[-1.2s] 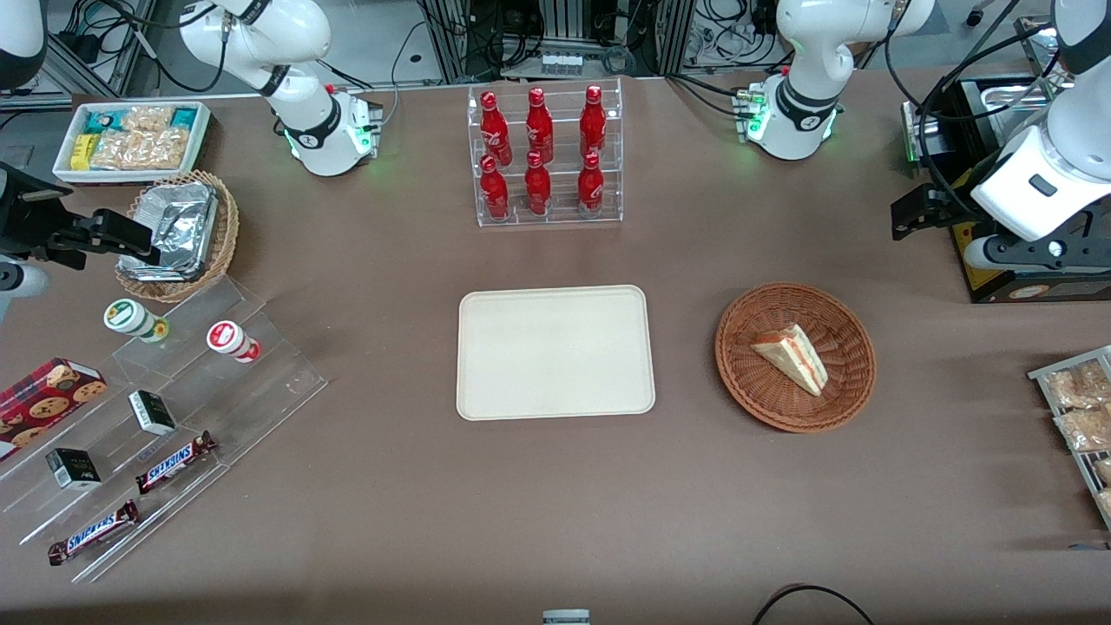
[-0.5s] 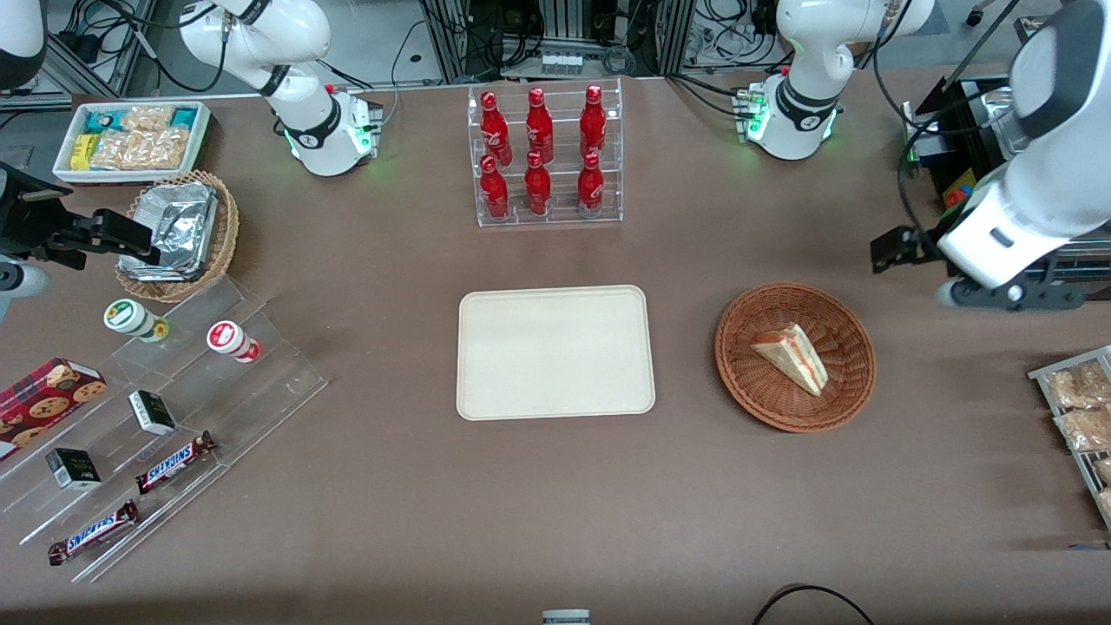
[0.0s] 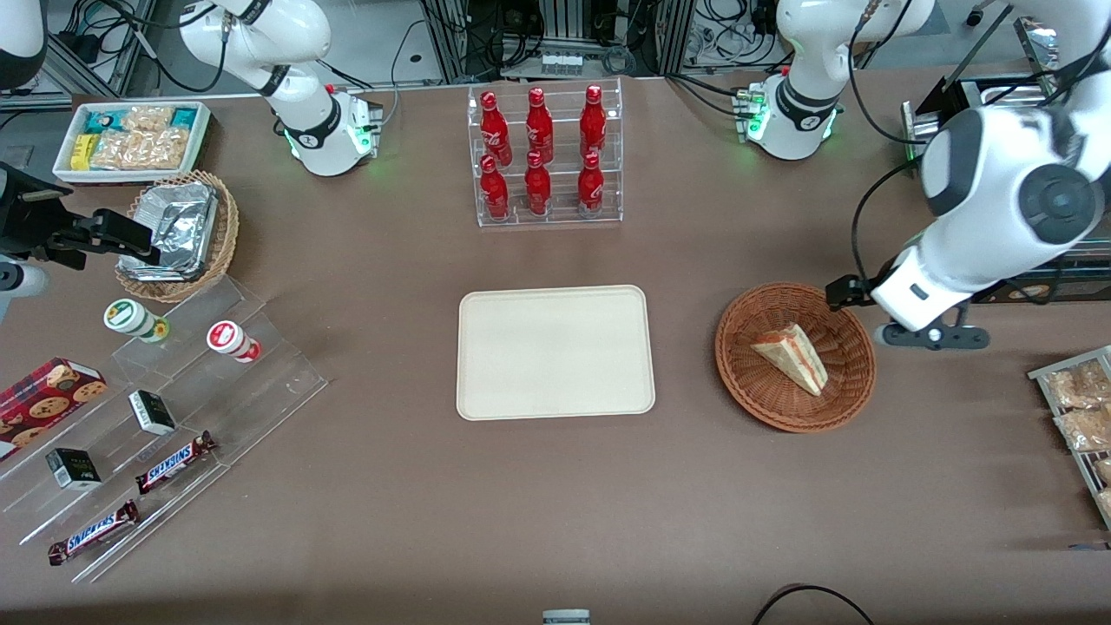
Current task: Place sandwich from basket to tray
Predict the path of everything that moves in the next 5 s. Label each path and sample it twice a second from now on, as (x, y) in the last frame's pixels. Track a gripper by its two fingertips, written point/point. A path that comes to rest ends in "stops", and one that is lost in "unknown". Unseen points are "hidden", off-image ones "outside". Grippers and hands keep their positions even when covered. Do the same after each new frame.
triangular sandwich: (793, 358) (793, 358) (793, 358) (793, 358) (793, 358) (793, 358) (792, 354) (768, 352) (672, 358) (593, 358) (559, 354)
gripper: (833, 307)/(891, 309) (809, 320)/(861, 317) (778, 344)/(817, 319) (776, 355)/(802, 319) (783, 359)/(805, 322) (778, 365)/(798, 328) (783, 351)/(792, 336) (772, 338)/(779, 331) (666, 332)/(675, 329) (577, 340)/(586, 337) (548, 335)/(557, 332)

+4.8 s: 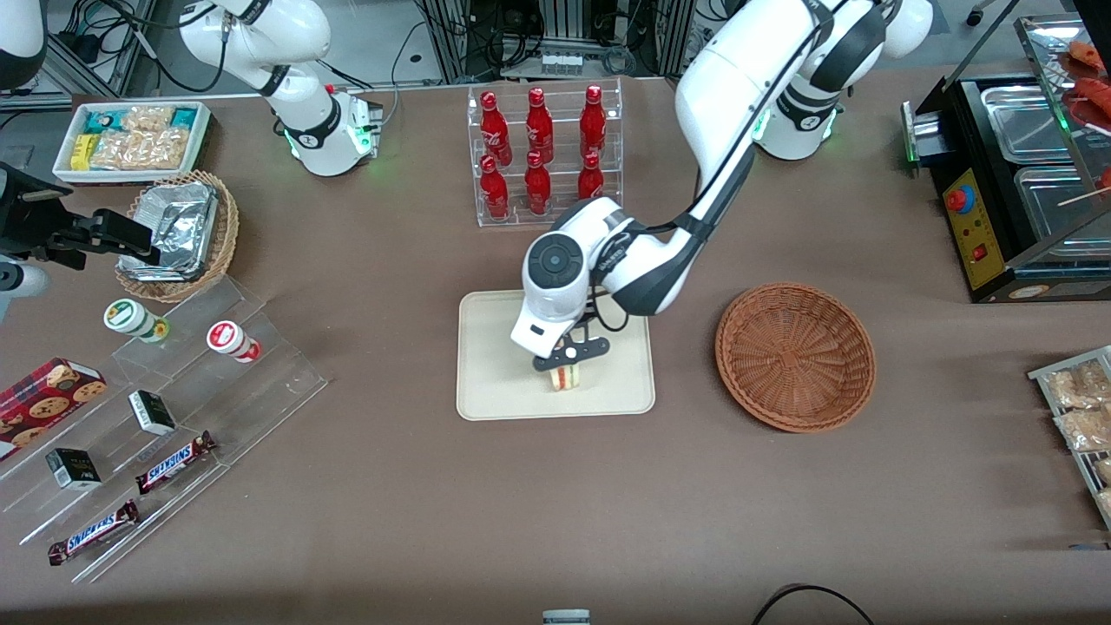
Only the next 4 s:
gripper: (554, 334)/(563, 332) (552, 333)/(560, 331) (555, 334)/(563, 331) (543, 342)/(570, 334) (536, 341)/(585, 326) (584, 331)/(639, 316) (693, 343)/(754, 336) (773, 327)/(836, 327) (838, 291)/(905, 294)

